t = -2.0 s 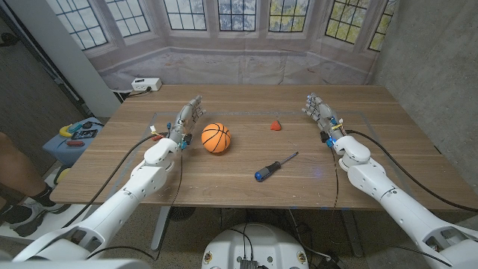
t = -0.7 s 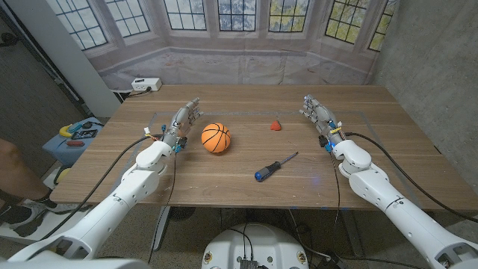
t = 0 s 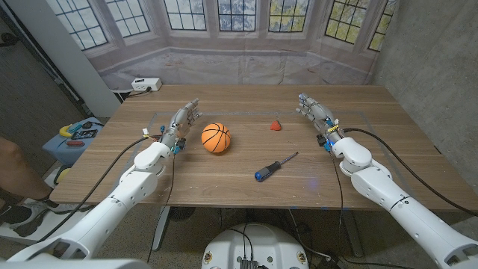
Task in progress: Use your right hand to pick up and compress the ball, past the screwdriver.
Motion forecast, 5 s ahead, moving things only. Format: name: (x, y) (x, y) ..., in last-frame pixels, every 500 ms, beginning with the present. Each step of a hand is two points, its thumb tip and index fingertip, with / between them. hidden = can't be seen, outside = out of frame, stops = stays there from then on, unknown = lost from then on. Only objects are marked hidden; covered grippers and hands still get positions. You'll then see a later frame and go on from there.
left robot hand: (189, 104)/(198, 99) (185, 104)/(194, 98) (183, 103)/(191, 97) (182, 103)/(190, 97) (180, 103)/(188, 97) (178, 103)/(187, 97) (175, 104)/(183, 97) (171, 104)/(179, 98) (168, 104)/(176, 98) stops
right robot hand: (301, 97)/(302, 93) (292, 97)/(290, 93) (286, 97)/(281, 93) (275, 98)/(273, 92) (263, 99)/(264, 91) (251, 99)/(255, 90) (242, 105)/(246, 91) (233, 110)/(236, 93) (225, 116)/(227, 95) (219, 122)/(220, 99) (213, 128)/(213, 103)

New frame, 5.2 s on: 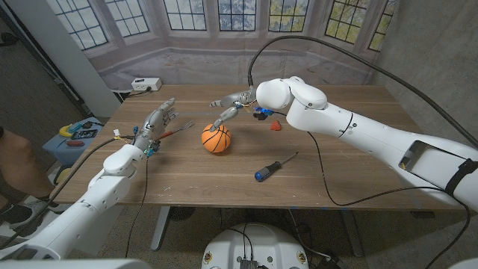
left robot hand: (166, 105)/(174, 99) (167, 106)/(175, 100) (168, 107)/(176, 101) (169, 108)/(177, 102) (171, 109)/(178, 103) (172, 109)/(180, 103) (175, 109)/(182, 103) (176, 110)/(183, 104) stops
right robot hand: (211, 130)/(210, 105) (208, 134)/(205, 106) (206, 137)/(202, 108) (206, 141)/(199, 112) (207, 145)/(198, 116) (211, 147)/(197, 120) (214, 149)/(199, 121) (215, 151)/(199, 124) (217, 152)/(199, 126) stops

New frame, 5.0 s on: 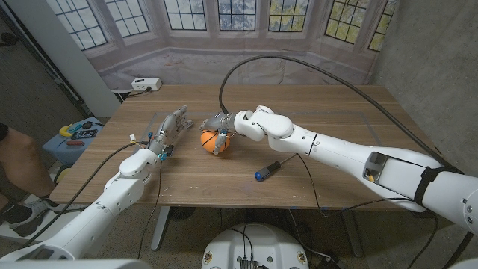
small orange basketball: (215, 140) (214, 138) (215, 134) (219, 128) (223, 120) (227, 112) (230, 107) (232, 101) (235, 96) (241, 89) (246, 85)
left robot hand: (178, 112)/(186, 106) (180, 112)/(188, 106) (182, 112)/(190, 106) (185, 111)/(193, 105) (187, 109)/(195, 104) (188, 108)/(197, 103) (189, 107)/(199, 102) (191, 107)/(201, 101) (192, 108)/(202, 102) stops
right robot hand: (216, 154)/(200, 128) (215, 152)/(199, 125) (214, 147)/(201, 120) (217, 140)/(206, 113) (220, 131)/(212, 106) (223, 122)/(217, 98) (225, 113)/(222, 91) (228, 105)/(227, 85) (233, 97)/(236, 79) (239, 87)/(246, 75) (246, 82)/(254, 74)

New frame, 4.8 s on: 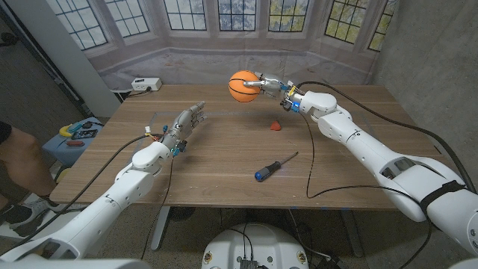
small orange basketball: (244, 86) (249, 84) (255, 85) (257, 86) (259, 87) (261, 88) (262, 88) (264, 89) (265, 91) stops
left robot hand: (195, 108)/(205, 102) (196, 108)/(207, 102) (198, 108)/(208, 103) (199, 109)/(210, 103) (200, 109)/(211, 104) (201, 110)/(212, 105) (202, 110)/(213, 105) (203, 112)/(213, 106) (202, 113)/(213, 107) (200, 114)/(211, 108) (198, 114)/(209, 108)
right robot hand: (243, 83)/(252, 73) (251, 81)/(258, 74) (257, 80)/(263, 75) (261, 81)/(265, 77) (264, 81)/(267, 78) (265, 82)/(269, 79) (266, 83)/(270, 80) (267, 84)/(271, 80) (266, 85)/(272, 82) stops

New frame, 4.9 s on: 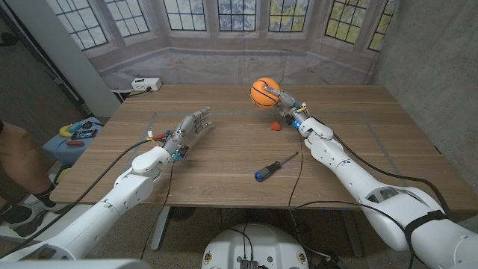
right robot hand: (264, 87)/(271, 83) (264, 89)/(270, 84) (266, 88)/(273, 84) (268, 85)/(271, 83) (268, 83)/(269, 82) (269, 82)/(268, 81) (269, 81)/(267, 80) (271, 80)/(267, 80) (273, 78)/(266, 81) stops

